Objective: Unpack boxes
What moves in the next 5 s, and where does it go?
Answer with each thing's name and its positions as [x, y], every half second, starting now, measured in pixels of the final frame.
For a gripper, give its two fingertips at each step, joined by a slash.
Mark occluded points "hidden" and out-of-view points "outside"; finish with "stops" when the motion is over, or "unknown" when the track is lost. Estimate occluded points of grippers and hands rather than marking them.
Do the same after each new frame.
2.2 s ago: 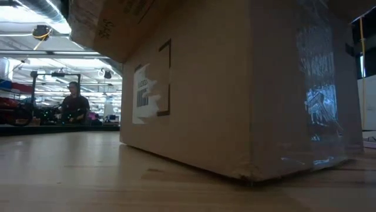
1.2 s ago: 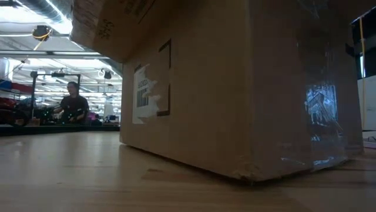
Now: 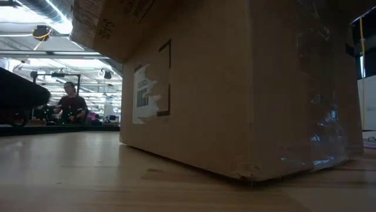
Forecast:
brown cardboard box: [228, 84] [196, 80] [144, 77] [155, 81] [160, 86] [154, 87] [141, 86] [128, 85] [127, 88] [133, 92] [133, 92]
robot's left gripper: [44, 94]/[44, 94] [11, 92]/[11, 92] [58, 104]/[58, 104] [102, 115]/[102, 115] [109, 104]/[109, 104] [98, 41]/[98, 41] [62, 35]/[62, 35] [72, 93]/[72, 93] [115, 107]/[115, 107] [124, 82]/[125, 82] [111, 74]/[105, 48]
robot's right gripper: outside [298, 96]/[298, 96] [212, 70]/[212, 70] [196, 67]/[196, 67] [192, 81]/[192, 81] [205, 85]/[205, 85] [210, 105]/[210, 105] [174, 104]/[174, 104] [185, 102]/[185, 102] [244, 92]/[244, 92] [351, 85]/[358, 96]

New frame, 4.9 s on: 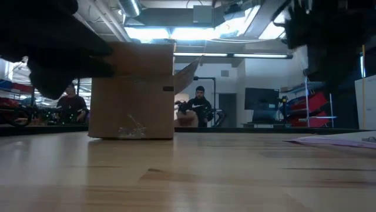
small white box cutter: [372, 140] [372, 140] [372, 140] [363, 130] [341, 103] [287, 114] [283, 127] [281, 132] stops
robot's left gripper: [115, 70]/[112, 51] [113, 96]/[109, 60] [114, 101]/[114, 69] [113, 104]/[114, 72] [125, 100]/[132, 70] [124, 101]/[131, 70] [117, 110]/[128, 78] [119, 109]/[130, 79] [127, 116]/[144, 92] [129, 116]/[144, 91] [125, 120]/[139, 99]
robot's right gripper: [329, 84]/[329, 93] [373, 97]/outside outside outside [323, 94]/[331, 94] [260, 111]/[266, 111] [269, 125]/[276, 123] [287, 111]/[295, 109] [347, 111]/[358, 116] [370, 124]/[366, 124] outside/[372, 148]

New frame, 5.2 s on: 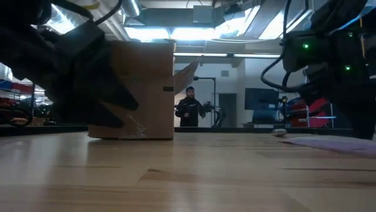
white mesh zipper pouch with purple trim: [349, 144] [330, 143] [326, 144] [326, 144] [326, 144] [325, 137] [307, 114] [292, 69] [301, 63] [288, 73] [271, 85]
robot's left gripper: [124, 124]/[137, 107] [151, 96]/[165, 71] [156, 90]/[170, 61] [153, 92]/[165, 62] [153, 92]/[166, 61] [159, 87]/[173, 54] [179, 66]/[196, 29] [186, 74]/[202, 40] [194, 62]/[205, 15] [183, 83]/[194, 43] [189, 78]/[197, 29]
robot's right gripper: [369, 149]/[366, 147] [288, 117]/[288, 117] [299, 102]/[299, 102] [324, 142]/[337, 136] [321, 148]/[338, 145] [311, 136]/[311, 136] [281, 88]/[281, 88] [240, 38]/[240, 38] [237, 47]/[237, 47] [243, 51]/[243, 51] [240, 47]/[240, 47]

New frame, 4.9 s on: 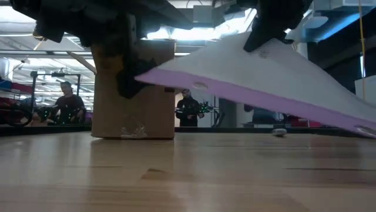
white mesh zipper pouch with purple trim: [273, 84] [263, 87] [257, 89] [251, 96] [250, 103] [249, 105] [246, 106] [245, 106] stops
robot's left gripper: [186, 78]/[193, 27] [196, 78]/[207, 38] [199, 60]/[204, 24] [197, 44]/[197, 44] [181, 23]/[181, 23] [178, 5]/[178, 5] [178, 5]/[178, 5] [178, 5]/[178, 5] [180, 8]/[180, 8] stops
robot's right gripper: [245, 53]/[245, 53] [228, 27]/[228, 27] [233, 25]/[231, 31] [236, 9]/[232, 25] [277, 15]/[271, 28] [315, 10]/[304, 27] [288, 20]/[276, 43] [296, 16]/[282, 47] [272, 36]/[263, 58] [266, 13]/[258, 37] outside/[256, 27]

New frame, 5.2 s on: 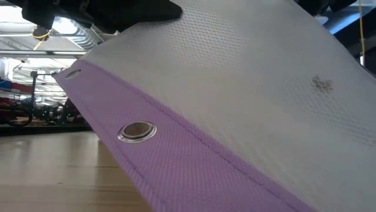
brown cardboard box: [138, 91] [138, 91] [138, 91] [138, 91] [138, 91] [138, 91] [137, 91] [137, 91] [137, 91] [134, 87] [132, 82]
white mesh zipper pouch with purple trim: [242, 108] [245, 106] [251, 104] [261, 88] [278, 69] [292, 58] [286, 54] [291, 61] [291, 65] [288, 64] [288, 64]
robot's left gripper: [181, 11]/[181, 11] [182, 12]/[182, 12] [182, 12]/[182, 12] [184, 14]/[184, 14] outside outside [187, 6]/[187, 6] [177, 5]/[177, 5] [157, 64]/[157, 64] [141, 82]/[141, 82] [135, 10]/[135, 10]
robot's right gripper: [269, 2]/[258, 30] [292, 21]/[275, 52] [340, 3]/[329, 19] outside outside [279, 9]/[279, 9] [284, 8]/[284, 8] [289, 15]/[289, 15] stops

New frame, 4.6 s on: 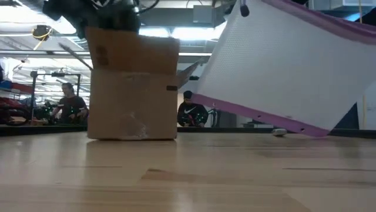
brown cardboard box: [133, 86] [132, 81] [132, 78] [132, 78] [132, 78] [129, 79] [130, 79] [131, 79] [132, 79] [132, 85] [132, 79]
white mesh zipper pouch with purple trim: [288, 64] [288, 64] [289, 64] [290, 64] [290, 65] [290, 65] [292, 65] stops
clear plastic packaging: hidden hidden hidden hidden hidden hidden hidden hidden [144, 68] [145, 36] hidden
robot's left gripper: [143, 73]/[143, 73] [149, 9]/[149, 9] [157, 33]/[160, 29] [156, 91]/[161, 90] [157, 99]/[163, 95] [149, 123]/[155, 122] [155, 129]/[157, 128] [164, 98]/[164, 98] [156, 50]/[156, 50] outside outside
robot's right gripper: [287, 16]/[287, 16] [288, 17]/[288, 17] [289, 16]/[289, 16] [290, 16]/[290, 16] [292, 16]/[292, 16] [292, 16]/[292, 16] [291, 16]/[291, 16] [291, 17]/[291, 17] [293, 19]/[293, 19] stops

